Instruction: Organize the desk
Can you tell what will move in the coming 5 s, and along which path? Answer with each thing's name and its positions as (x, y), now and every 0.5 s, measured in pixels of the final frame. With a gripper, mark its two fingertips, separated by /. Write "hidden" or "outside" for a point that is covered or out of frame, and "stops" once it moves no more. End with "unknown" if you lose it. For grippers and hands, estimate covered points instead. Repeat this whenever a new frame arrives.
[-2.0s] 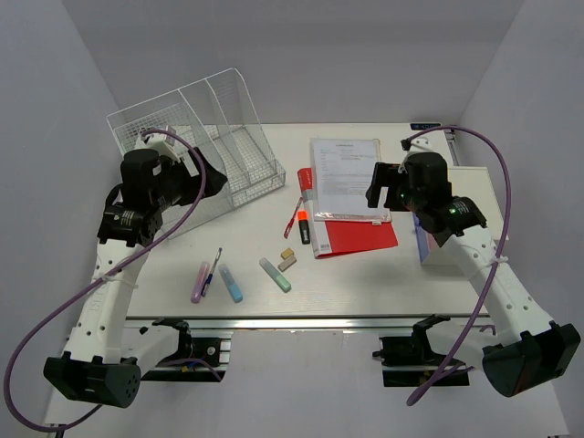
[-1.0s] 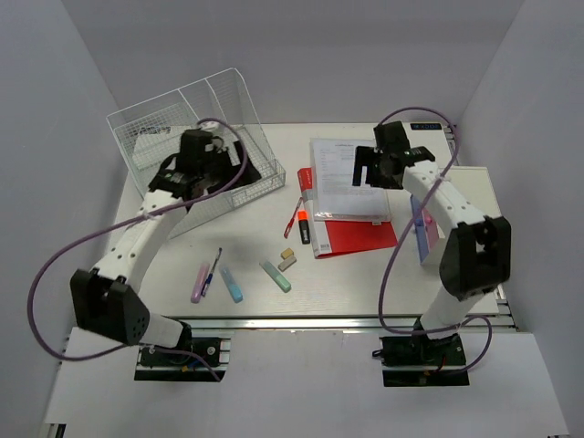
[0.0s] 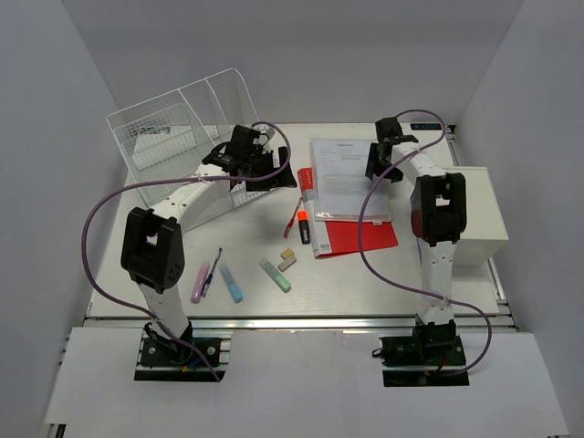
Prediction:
clear document pouch: (349, 180) (349, 180) (353, 177) (354, 183) (343, 205) (347, 203) (345, 202) (341, 201) (336, 200) (329, 198) (324, 163)
robot's left gripper: (271, 188)/(295, 185) (268, 184)/(293, 182) (274, 178)/(298, 177) (294, 167)/(314, 169) (320, 126)/(336, 134) (326, 172)/(330, 186) (311, 170)/(319, 189) (308, 188)/(308, 188) (298, 185)/(298, 185) (292, 181)/(292, 181) (259, 133)/(282, 158)
robot's right gripper: (374, 178)/(392, 181) (379, 179)/(379, 179) (382, 168)/(382, 168) (371, 177)/(371, 177) (358, 182)/(358, 182) (360, 180)/(360, 180) (357, 179)/(357, 179) (354, 189)/(355, 188) (352, 186)/(363, 157) (331, 197)/(332, 189) (332, 163)/(332, 163)

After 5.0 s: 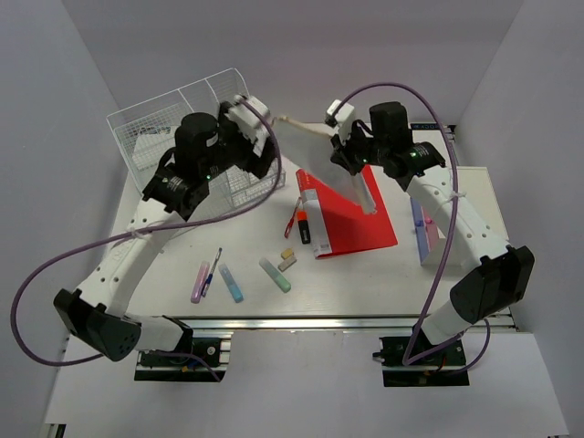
clear document pouch: (324, 160) (274, 81) (238, 69) (233, 95) (232, 111) (235, 123) (235, 124) (243, 120) (253, 118) stops
robot's left gripper: (250, 128)/(277, 151) (155, 141)/(187, 125) (159, 170)/(188, 154) (162, 166)/(192, 153) (168, 168)/(198, 158) (170, 169)/(200, 159) (176, 169)/(206, 160) (181, 168)/(210, 159) (185, 169)/(214, 160) (193, 166)/(221, 159) (264, 191)/(288, 189)
robot's right gripper: (331, 158)/(331, 158) (290, 93)/(290, 93) (250, 83)/(250, 83) (248, 101)/(248, 101) (249, 117)/(249, 116) (242, 127)/(256, 116) (241, 134)/(260, 119) (251, 113)/(256, 110) (255, 124)/(276, 116) (269, 120)/(292, 105) (337, 164)/(364, 166)

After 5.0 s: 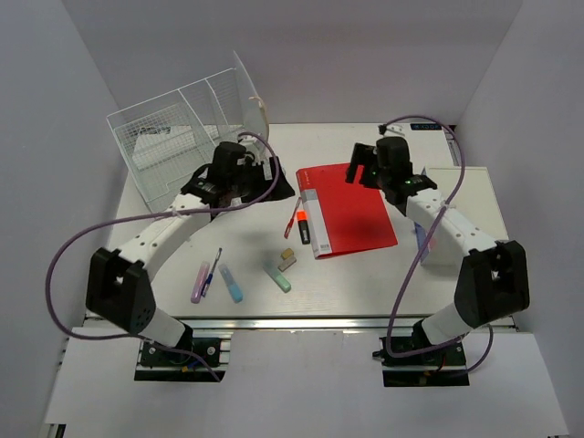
red folder: (345, 209) (346, 209) (348, 208) (349, 208) (354, 207) (360, 206) (360, 207) (358, 210) (364, 213) (366, 216) (364, 210)
robot's left gripper: (269, 195)/(293, 192) (301, 198)/(323, 194) (301, 207)/(324, 201) (307, 203)/(330, 197) (316, 203)/(338, 196) (313, 204)/(336, 198) (313, 204)/(336, 198) (312, 204)/(334, 197) (321, 211)/(339, 202) (325, 209)/(340, 200) (332, 192)/(341, 184)
robot's right gripper: (347, 172)/(373, 176) (355, 189)/(381, 192) (361, 187)/(386, 191) (359, 191)/(383, 196) (354, 188)/(375, 193) (362, 176)/(387, 180) (373, 177)/(397, 179) (363, 185)/(384, 190) (367, 185)/(389, 191) (369, 186)/(391, 193) (370, 188)/(392, 196)

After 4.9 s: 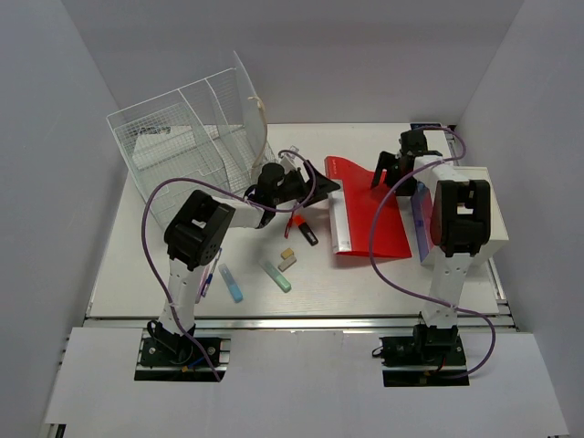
red folder: (365, 210) (361, 213) (351, 211) (337, 163) (279, 60) (204, 26) (202, 58) (201, 92) (203, 104) (208, 110) (207, 108)
robot's left gripper: (329, 196)/(340, 187) (340, 198)/(348, 195) (332, 200)/(335, 199) (332, 153)/(335, 154) (263, 45)/(270, 46) (200, 27)/(206, 26) (206, 61)/(211, 60) (208, 98)/(213, 96) (207, 109)/(211, 107) (215, 121)/(219, 120) (214, 115)/(218, 114)
robot's right gripper: (371, 188)/(393, 196) (364, 190)/(385, 200) (360, 196)/(383, 204) (388, 147)/(416, 155) (399, 145)/(429, 153) (395, 150)/(424, 157) (390, 158)/(419, 165) (387, 161)/(416, 167) (386, 164)/(414, 168) (385, 166)/(413, 169) (384, 168)/(412, 170)

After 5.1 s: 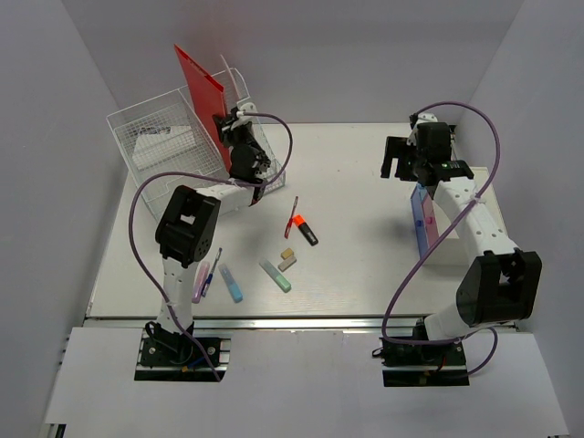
robot's left gripper: (214, 115)/(218, 113) (214, 113)/(218, 112) (210, 117)/(214, 115) (210, 116)/(214, 115) (218, 128)/(222, 127) (209, 137)/(233, 129) (214, 130)/(241, 116) (204, 112)/(240, 96) (297, 148)/(327, 153) (370, 174)/(389, 178) (386, 185)/(400, 185)
robot's right gripper: (383, 169)/(412, 171) (383, 170)/(411, 172) (383, 170)/(411, 172) (384, 171)/(412, 172) (384, 171)/(413, 172) (382, 173)/(410, 174) (378, 171)/(406, 171) (370, 171)/(398, 169) (432, 165)/(462, 174) (479, 183)/(507, 197) (470, 187)/(490, 198)

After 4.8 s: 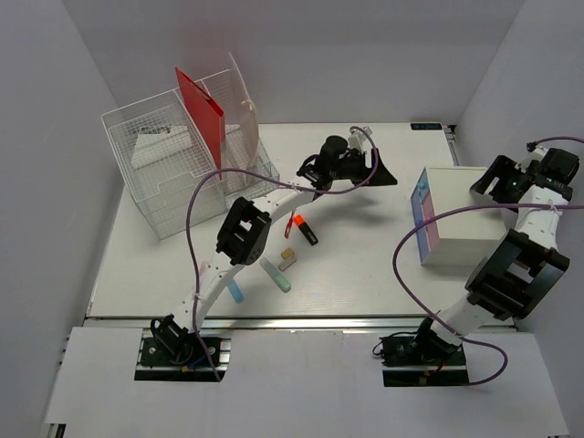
robot's left gripper: (383, 182)/(397, 182) (409, 182)/(422, 182) (412, 179)/(422, 179) (403, 186)/(412, 185) (407, 187)/(413, 186) (410, 184)/(415, 183) stops
robot's right gripper: (473, 187)/(494, 199) (469, 187)/(487, 197) (470, 186)/(487, 196) (471, 186)/(488, 196) (471, 186)/(488, 196) (471, 186)/(487, 195) (468, 184)/(483, 193) stops

